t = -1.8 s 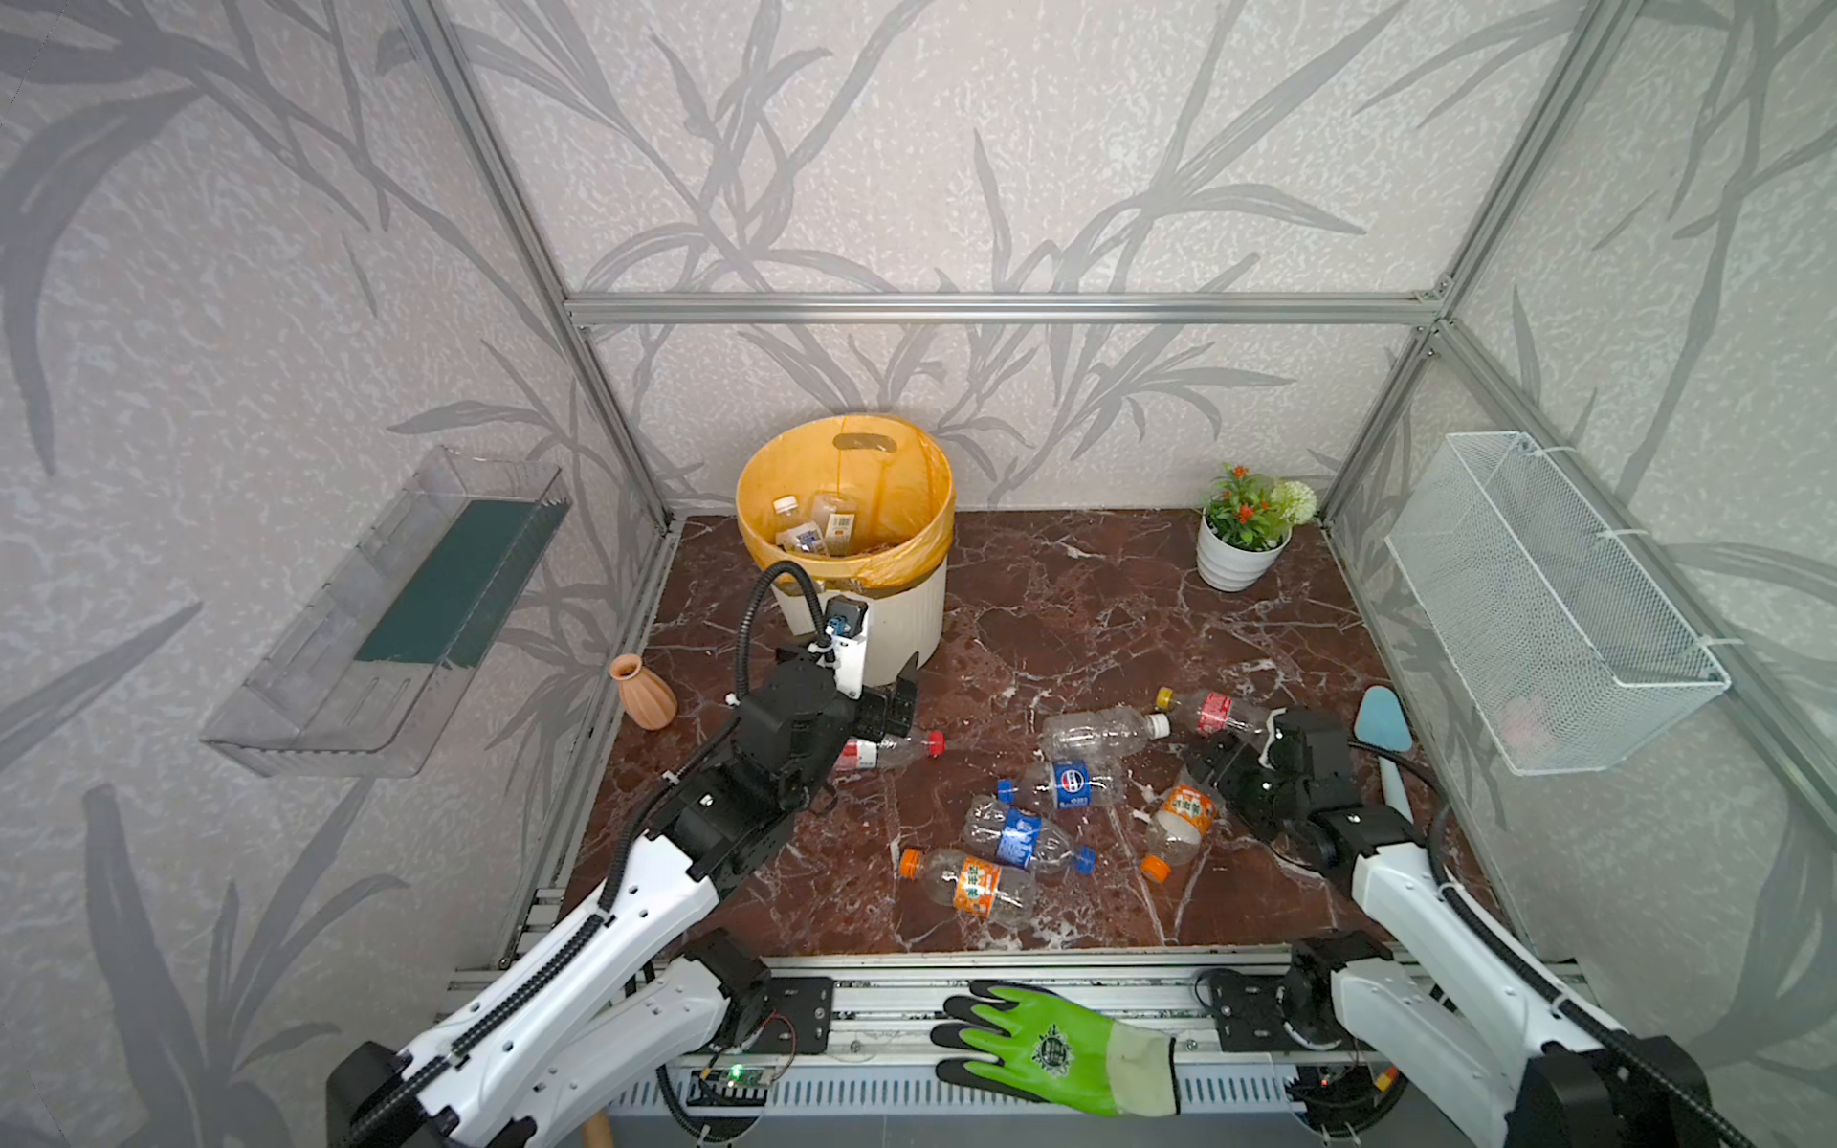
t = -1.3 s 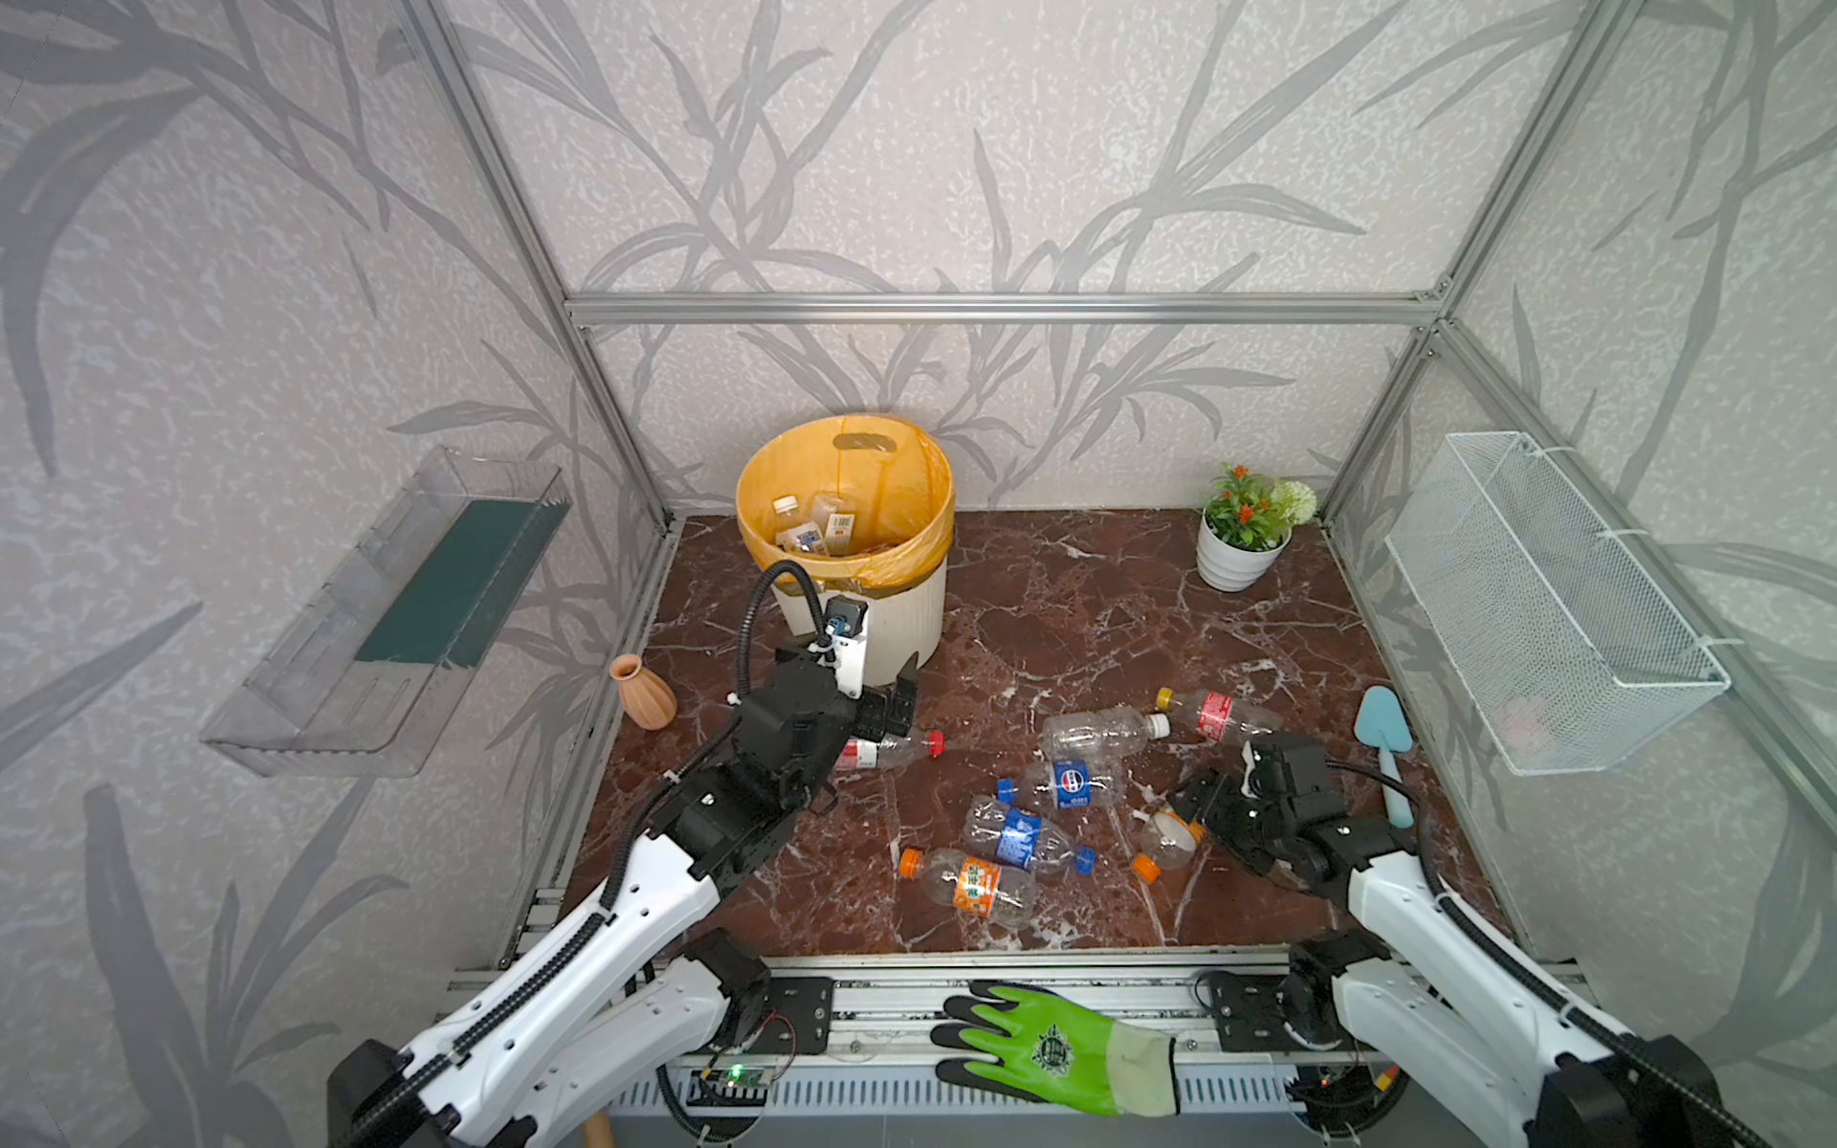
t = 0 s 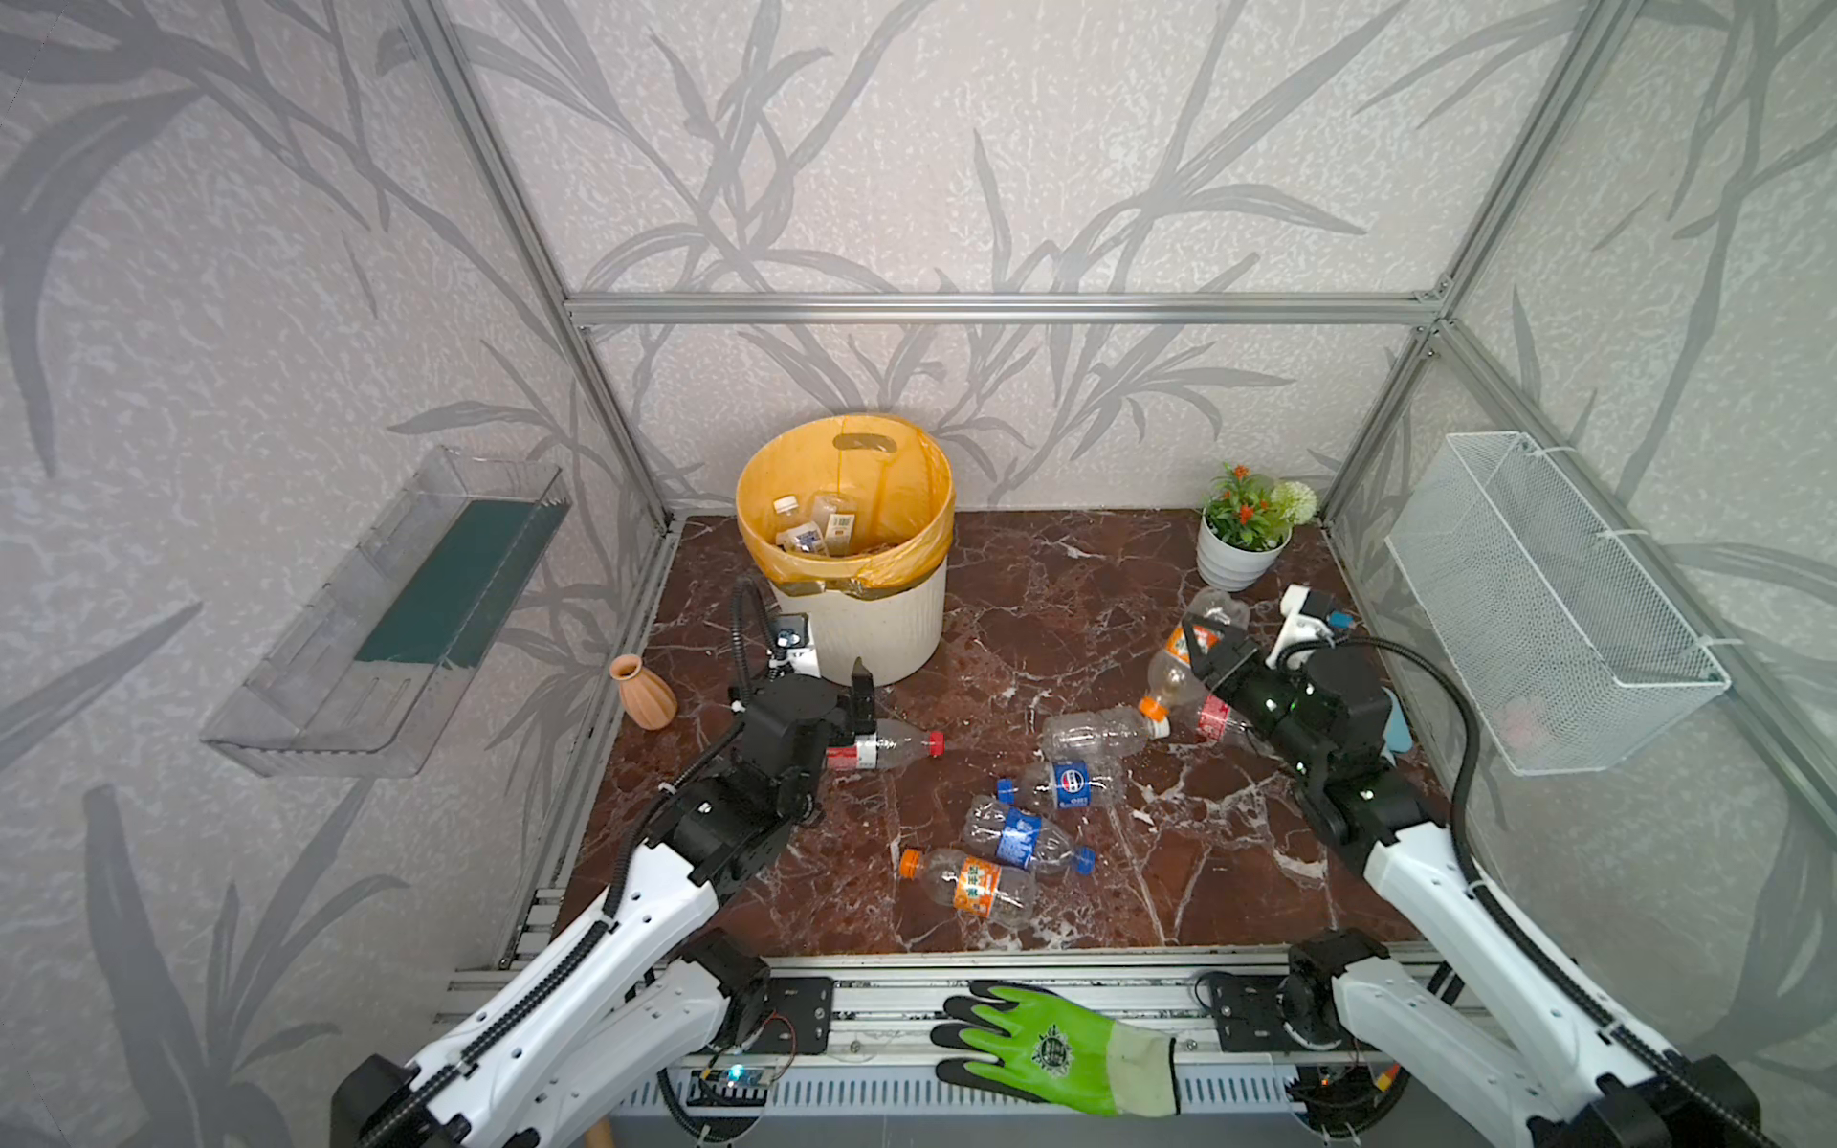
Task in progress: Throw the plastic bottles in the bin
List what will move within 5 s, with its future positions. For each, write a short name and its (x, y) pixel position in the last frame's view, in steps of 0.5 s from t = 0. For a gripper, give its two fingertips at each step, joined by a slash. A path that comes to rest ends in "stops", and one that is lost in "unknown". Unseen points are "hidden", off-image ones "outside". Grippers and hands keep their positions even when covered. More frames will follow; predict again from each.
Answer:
orange-label bottle: (1194, 649) (1011, 478) (866, 526) (893, 531) stops
robot's left gripper: (775, 666)/(856, 662) (740, 700)/(819, 680) (737, 708)/(815, 687) (748, 721)/(818, 691) (788, 765)/(839, 720) (822, 783)/(866, 731) (833, 790)/(871, 733) (836, 780)/(871, 722) (844, 770)/(878, 716) (857, 755)/(879, 718) (844, 743)/(864, 711)
robot's right gripper: (1189, 616)/(1206, 630) (1097, 370)/(1110, 375) (875, 426)/(925, 420) (1068, 505)/(1121, 489) (1139, 645)/(1193, 653) (1151, 660)/(1202, 678) (1155, 658)/(1205, 677) (1161, 665)/(1211, 685) (1169, 666)/(1218, 688) stops

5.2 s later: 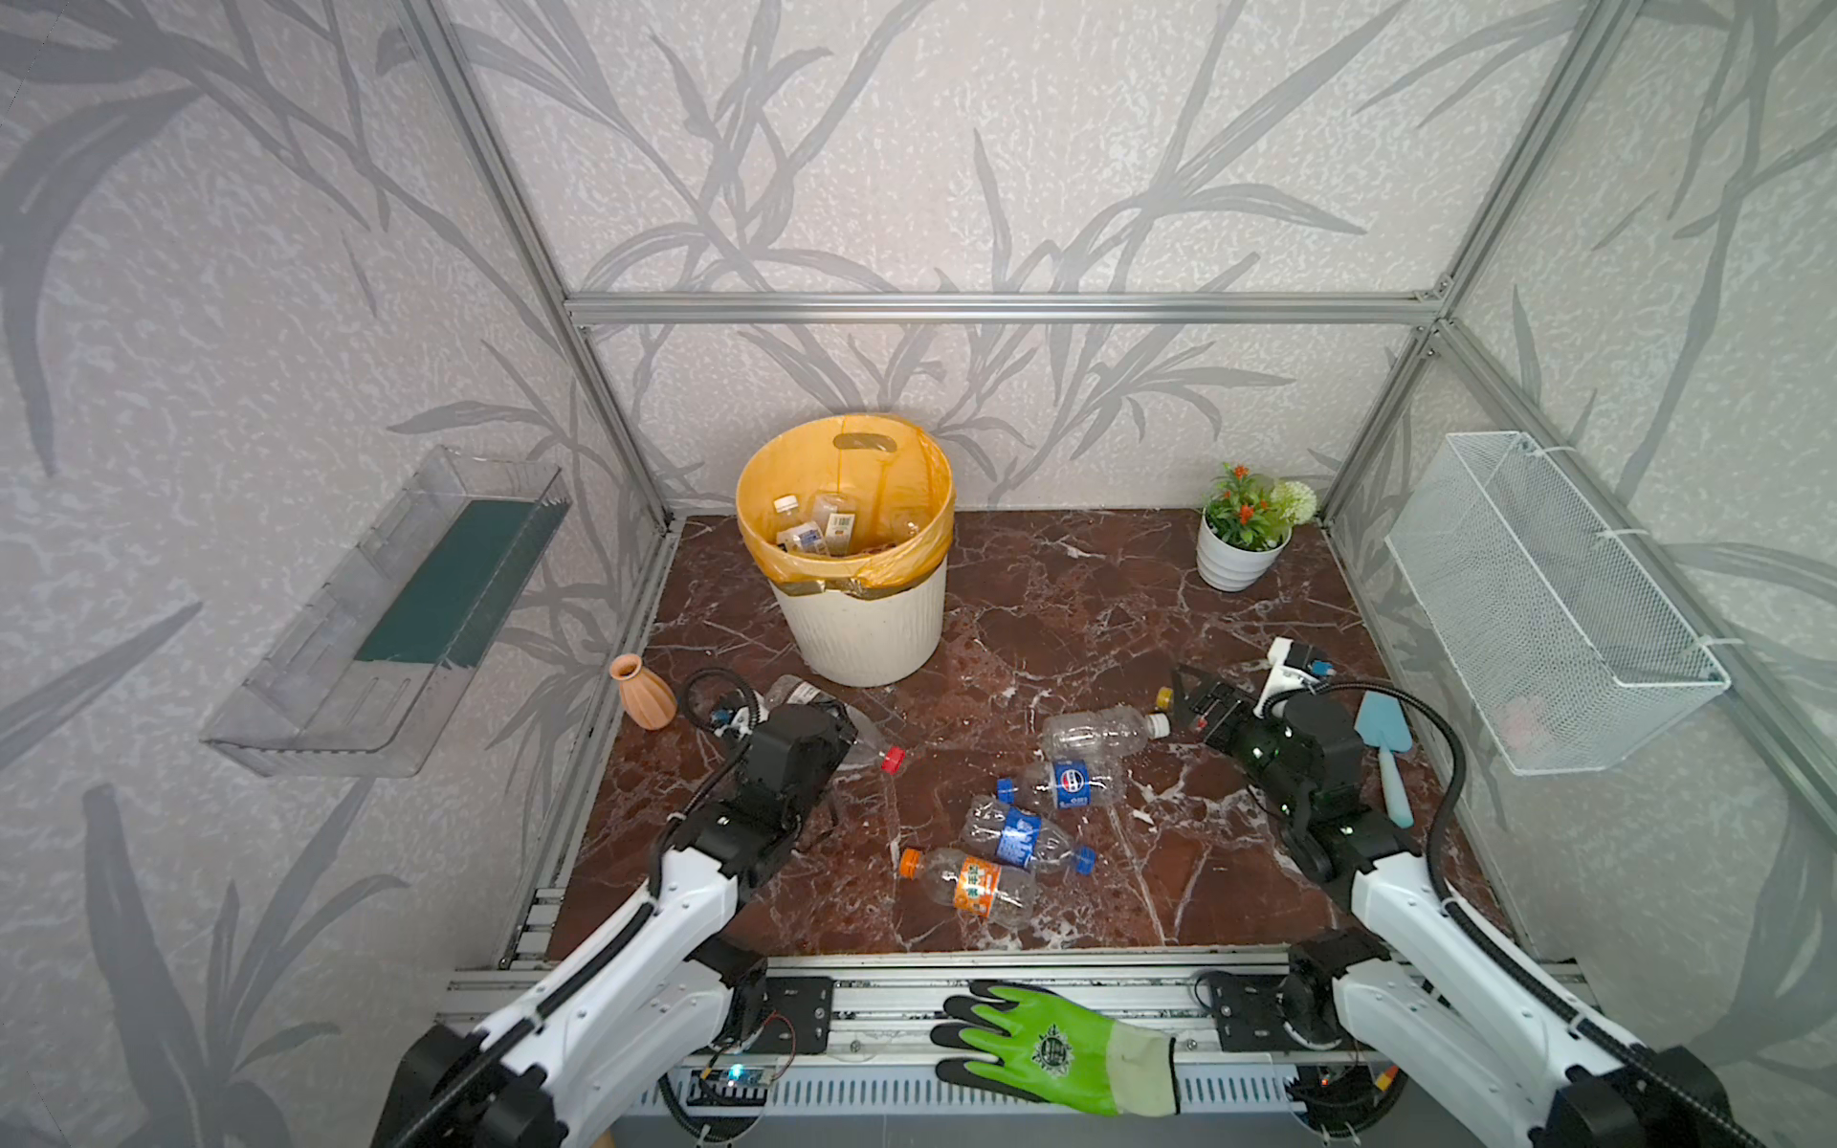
red-cap bottle: (835, 729) (683, 657) (779, 506) hidden hidden hidden hidden hidden hidden hidden hidden
clear white-cap bottle: (1099, 735) (1099, 735) (1099, 735) (1099, 735) (1098, 733) (1096, 731) (1094, 729) (1080, 717) (1068, 704) (1071, 650) (1052, 466)
robot's left gripper: (817, 735)/(837, 705) (674, 660)/(706, 639) (765, 434)/(813, 426) (740, 439)/(830, 431) (767, 570)/(844, 562) (730, 665)/(807, 647) (714, 694)/(792, 670) (696, 702)/(776, 675) (680, 708)/(763, 677) (679, 728)/(759, 692) (688, 746)/(763, 706)
robot's right gripper: (1179, 667)/(1228, 691) (1173, 669)/(1221, 693) (1189, 665)/(1238, 687) (1203, 673)/(1257, 695) (1174, 690)/(1220, 723) (1111, 716)/(1155, 754) (1094, 694)/(1133, 733) (1079, 677)/(1110, 714) (1067, 672)/(1088, 697) (1064, 636)/(1083, 658) (1167, 389)/(1188, 398)

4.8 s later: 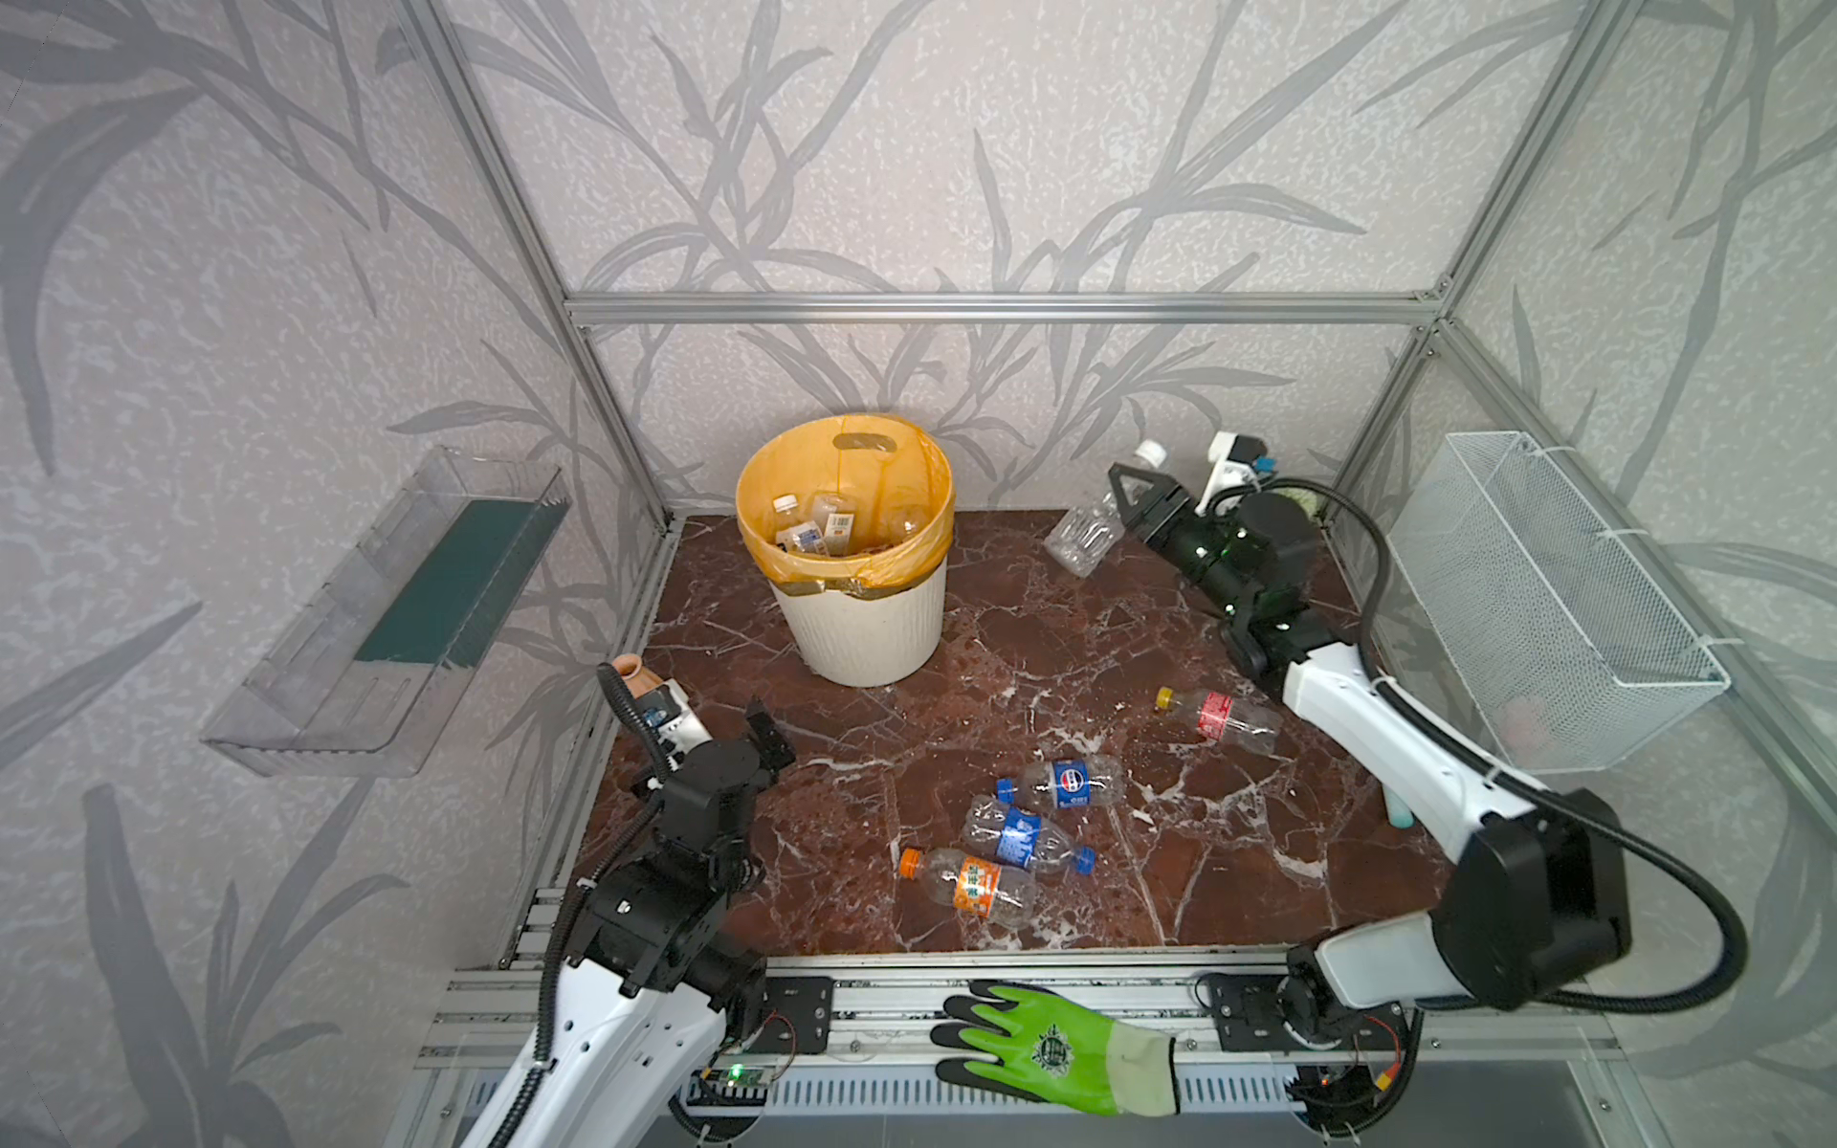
clear white-cap bottle: (1099, 517) (982, 390) (870, 511) stops
robot's left gripper: (682, 742)/(758, 702) (695, 747)/(768, 706) (703, 743)/(778, 706) (742, 732)/(811, 711) (850, 732)/(917, 759) (942, 781)/(969, 847) (974, 855)/(973, 912) (982, 866)/(978, 924) (985, 867)/(983, 911) (983, 861)/(985, 902) (963, 792)/(978, 828)
robot's right gripper: (1115, 469)/(1134, 484) (992, 344)/(1018, 348) (988, 410)/(1043, 411) (1185, 579)/(1238, 600) (1219, 662)/(1267, 698) (1231, 672)/(1276, 713) stops

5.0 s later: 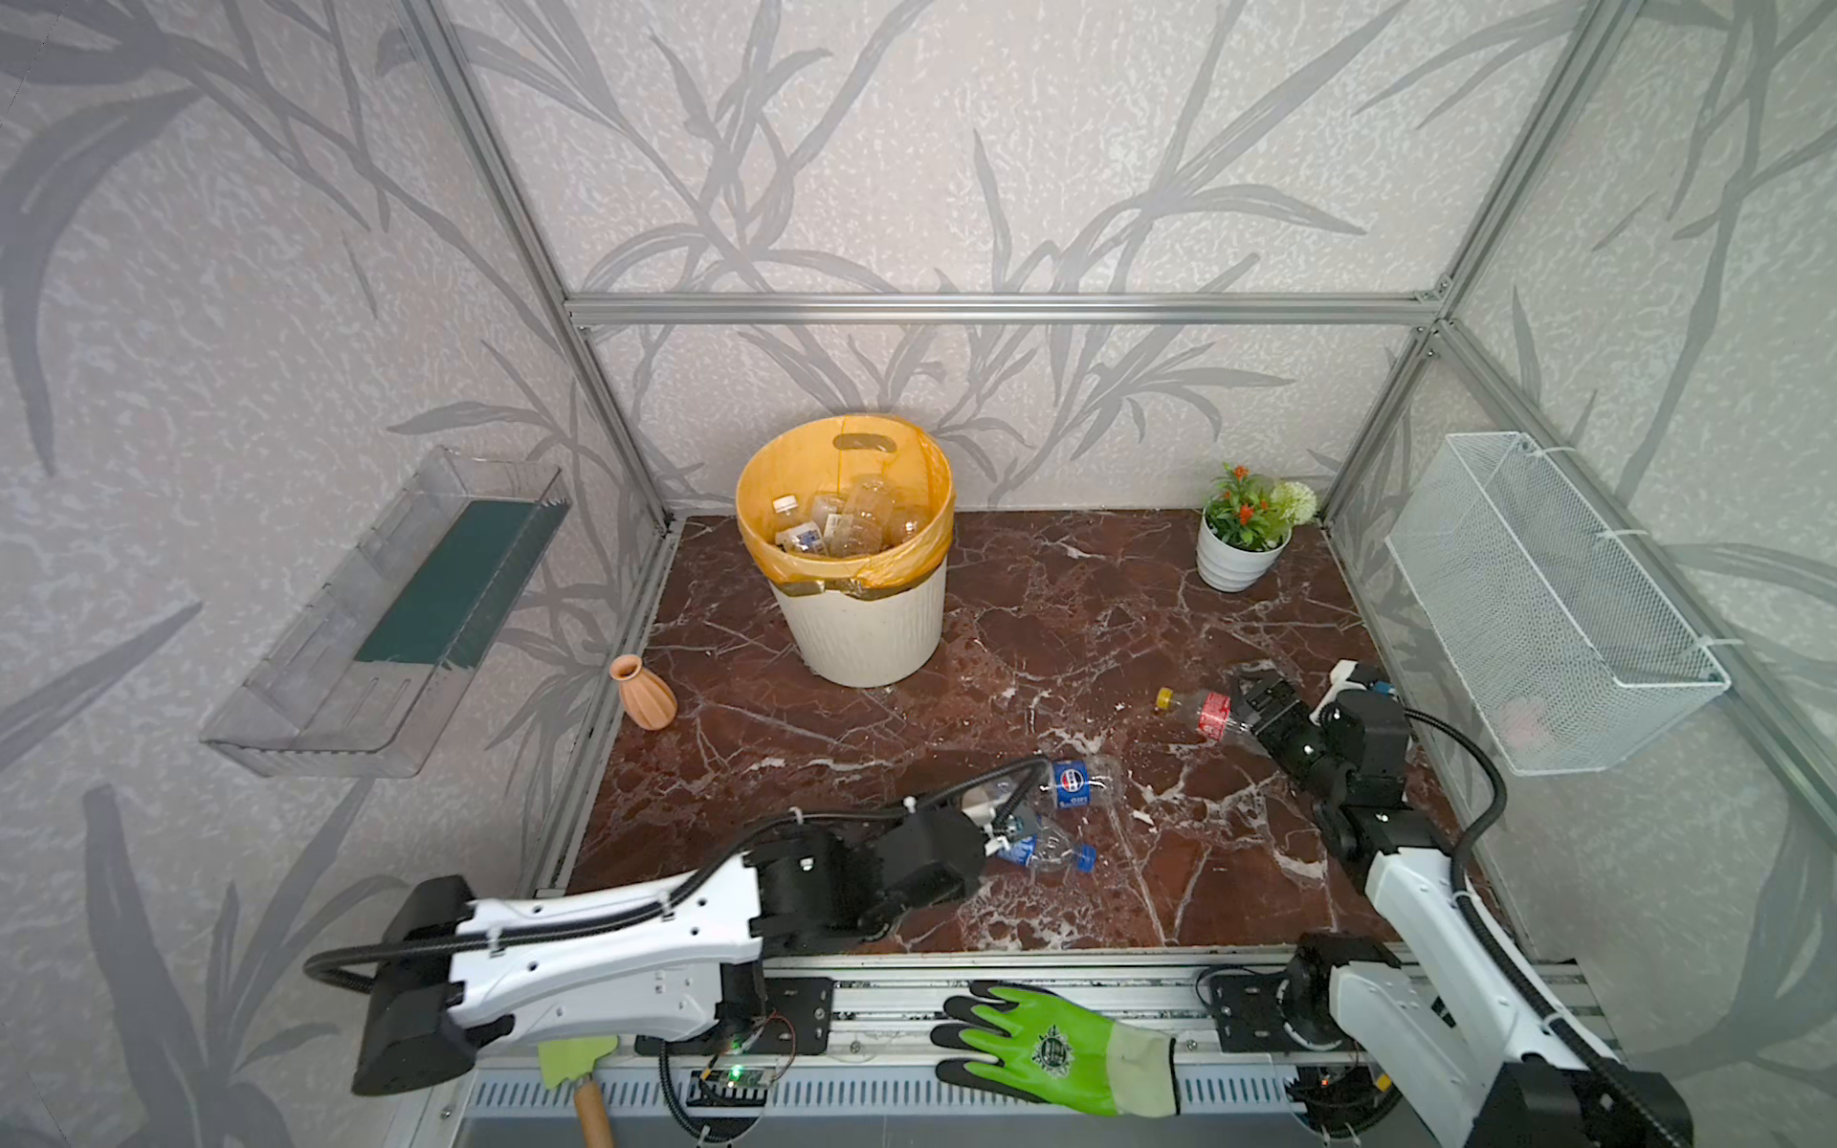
orange-label bottle: hidden (797, 641) (830, 538) (850, 531) hidden hidden hidden hidden hidden hidden hidden
yellow-cap red-label bottle: (1220, 717) (1220, 717) (1220, 717) (1220, 717) (1218, 715) (1211, 708) (1200, 698) (1182, 668) (1178, 595) (1086, 464) (891, 449)
robot's left gripper: (963, 792)/(978, 828) (778, 584)/(828, 608) (805, 403)/(862, 418) (737, 397)/(841, 425) (802, 556)/(885, 577) (793, 643)/(873, 661) (781, 680)/(859, 689) (764, 696)/(845, 698) (736, 729)/(814, 709) (741, 751)/(816, 725) (748, 755)/(823, 731)
robot's right gripper: (1237, 675)/(1275, 720) (1232, 674)/(1267, 718) (1239, 666)/(1272, 708) (1235, 680)/(1270, 725) (1216, 698)/(1248, 749) (1210, 686)/(1245, 738) (1186, 666)/(1216, 697) (1167, 659)/(1189, 677) (1168, 586)/(1184, 602) (1159, 386)/(1168, 396) (887, 420)/(923, 433)

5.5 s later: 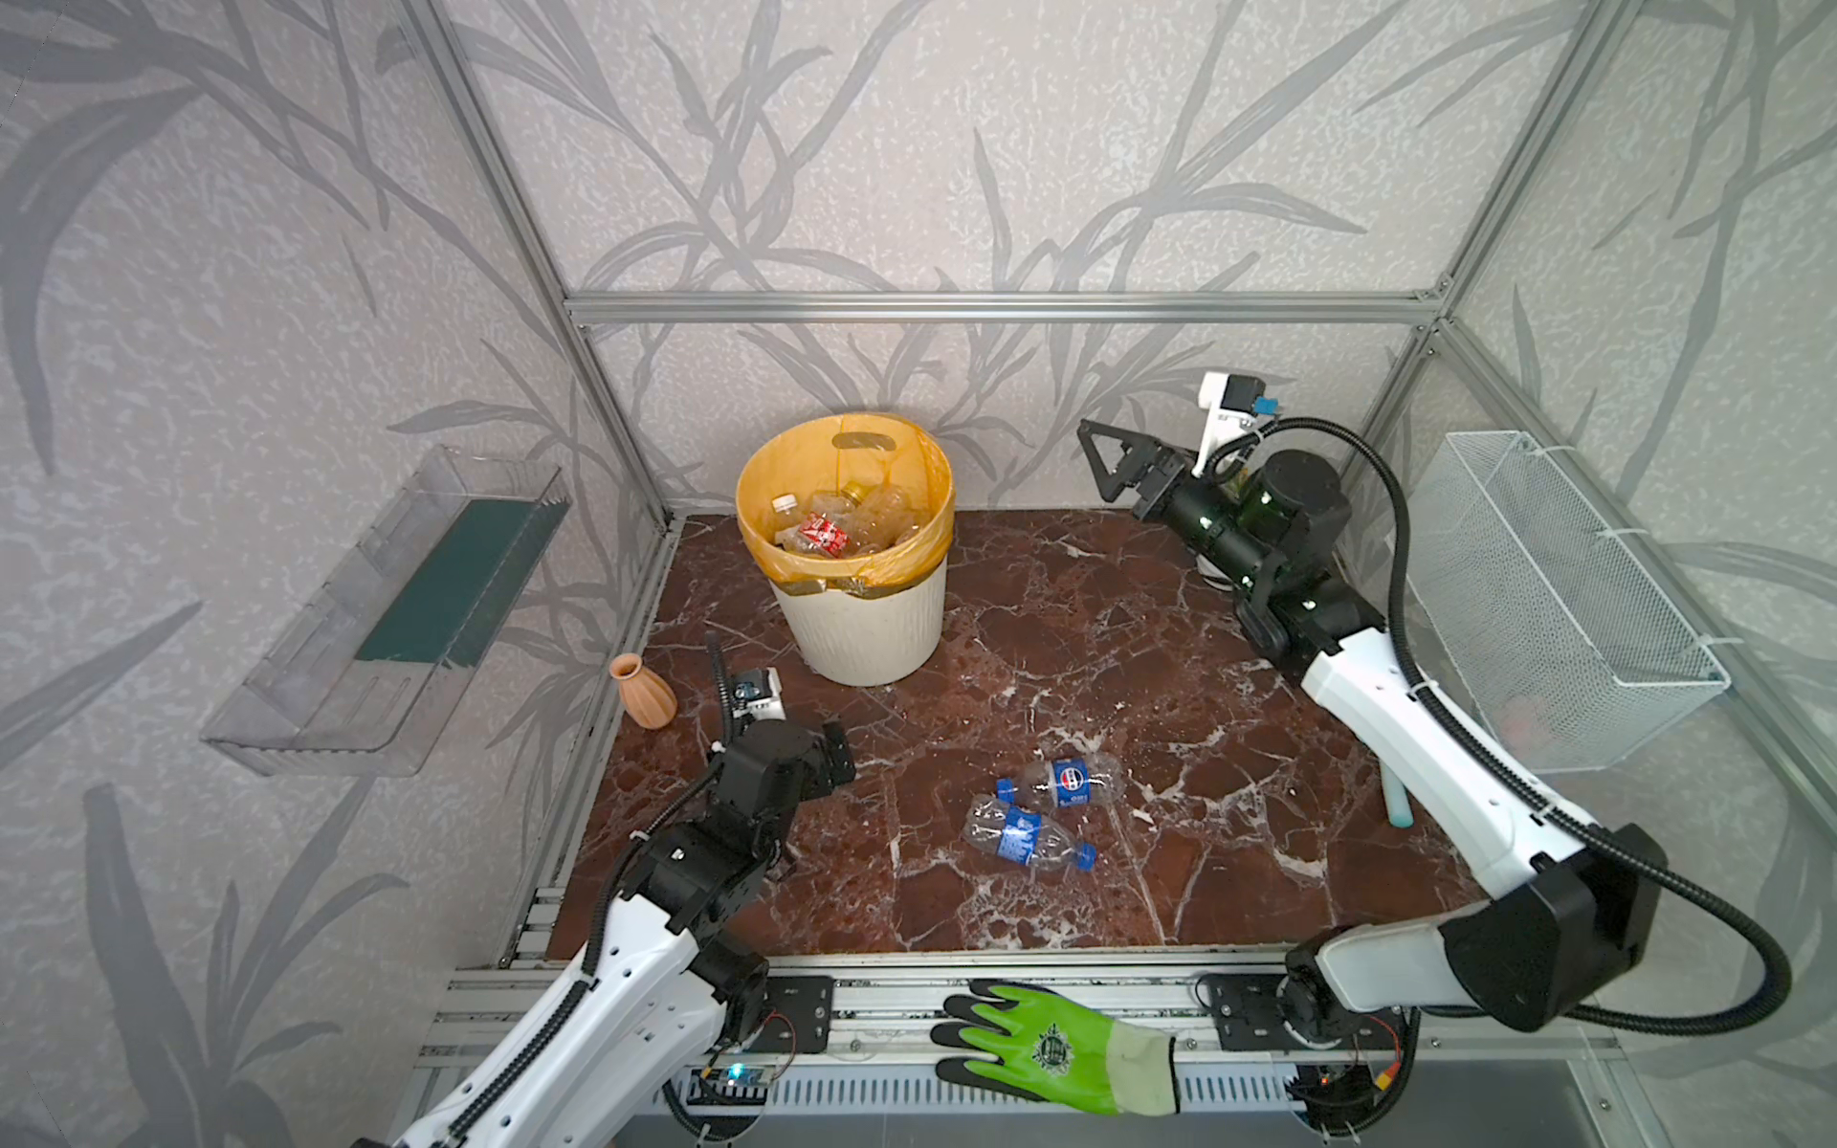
blue-label water bottle: (1025, 838) (1025, 838) (1025, 838) (1025, 838) hidden hidden (976, 700) (826, 480) (872, 494) (890, 508) (890, 508)
robot's left gripper: (765, 736)/(841, 722) (885, 734)/(952, 774) (988, 778)/(1018, 844) (1019, 801)/(1034, 865) (1026, 814)/(1037, 870) (1025, 816)/(1036, 859) (979, 687)/(1008, 726) (801, 456)/(855, 478) (813, 464)/(897, 495) (783, 530)/(871, 559) (719, 670)/(802, 661)
robot's right gripper: (1087, 433)/(1126, 443) (1159, 642)/(1198, 668) (1194, 660)/(1231, 692) (1206, 669)/(1240, 705) (1209, 677)/(1243, 713) (1209, 680)/(1242, 716) (1207, 678)/(1237, 716) (1210, 671)/(1238, 708) (1213, 669)/(1242, 706) (1178, 664)/(1215, 691) (1077, 702)/(1125, 672)

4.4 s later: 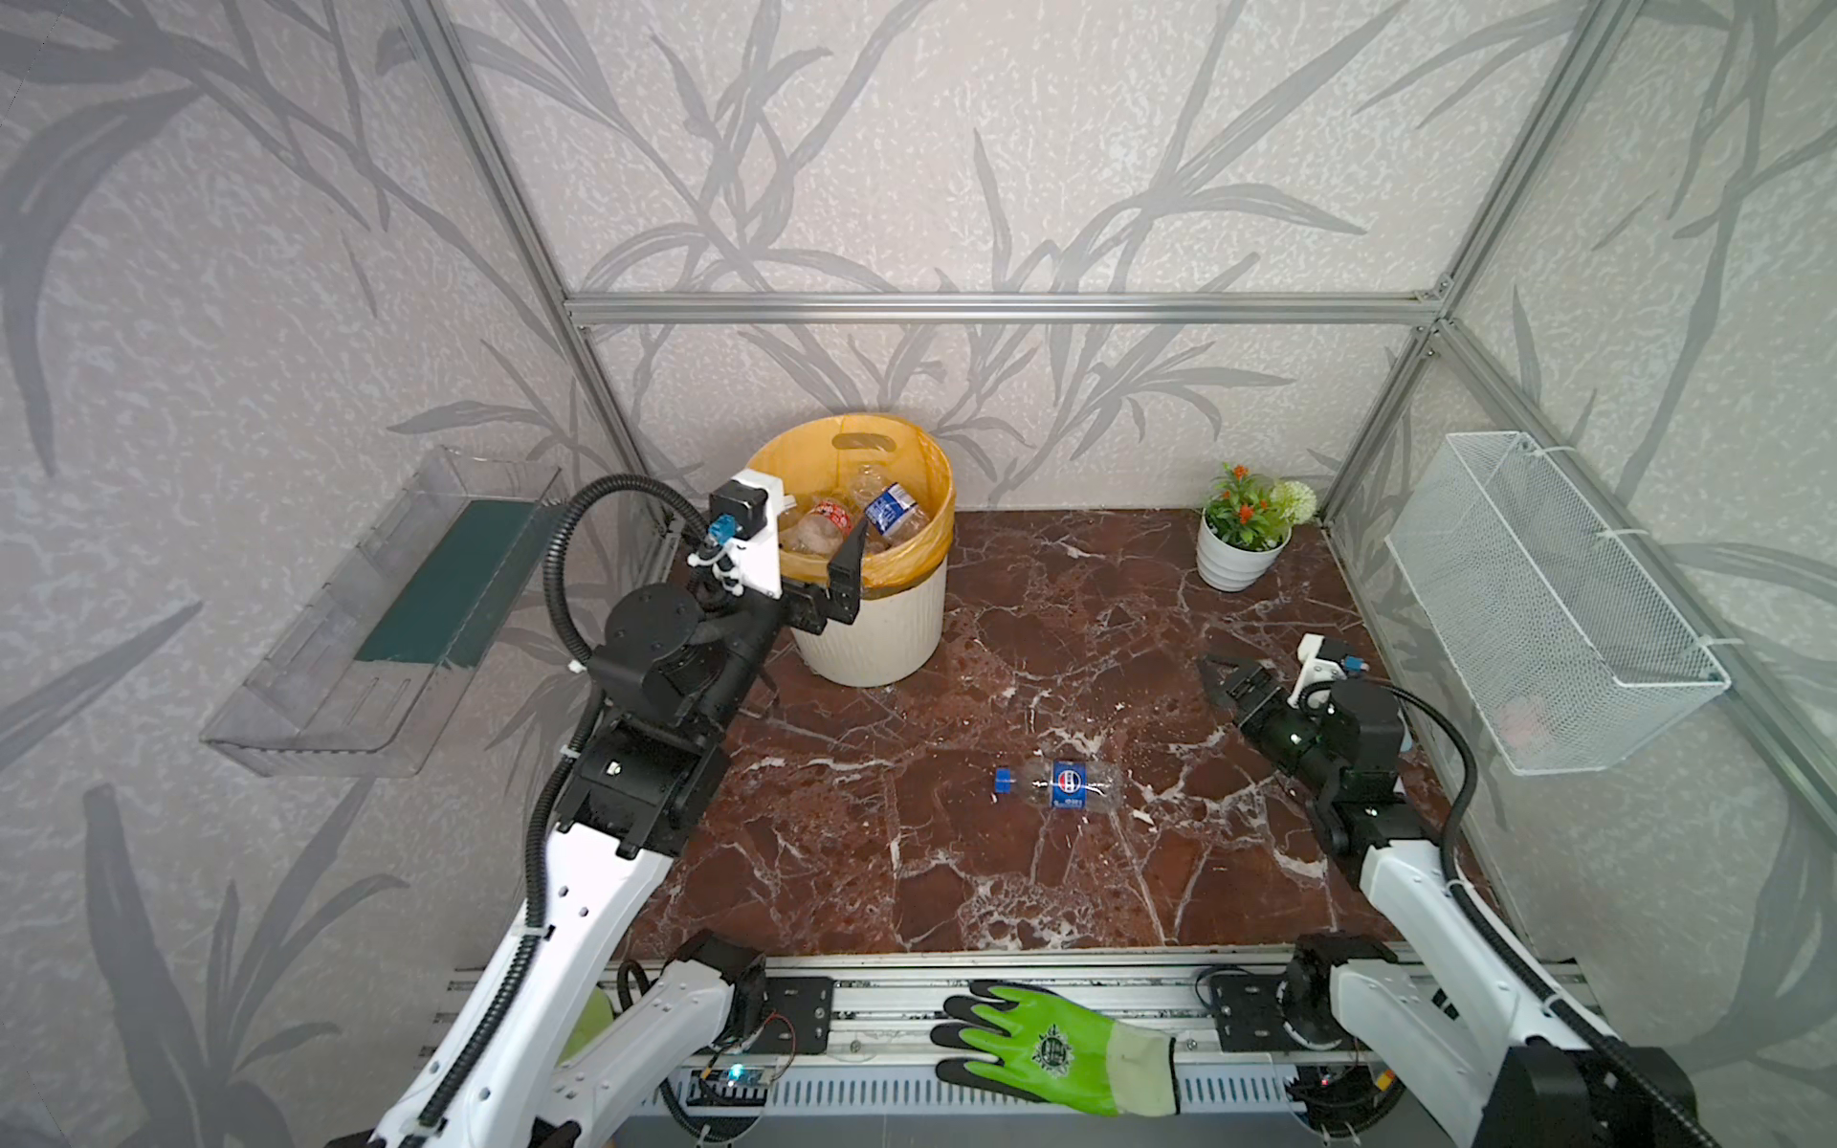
blue Pepsi bottle: (1062, 784) (1062, 784) (1062, 784) (1061, 782) (1055, 774) (1051, 720) (1068, 533) (906, 461) (879, 511) stops
robot's left gripper: (772, 493)/(865, 525) (734, 645)/(819, 647) (700, 720)/(775, 690) (699, 735)/(772, 699) (700, 743)/(772, 707) (698, 758)/(768, 718) (703, 772)/(773, 729) stops
robot's right gripper: (1199, 659)/(1231, 692) (1095, 682)/(1145, 665) (1048, 782)/(1078, 728) (1042, 799)/(1061, 744) (1042, 796)/(1052, 762) (1023, 745)/(1037, 715) (1059, 529)/(1086, 510) (884, 423)/(908, 415) (982, 415)/(1034, 394) (1111, 618)/(1171, 598) (1192, 683)/(1264, 671)

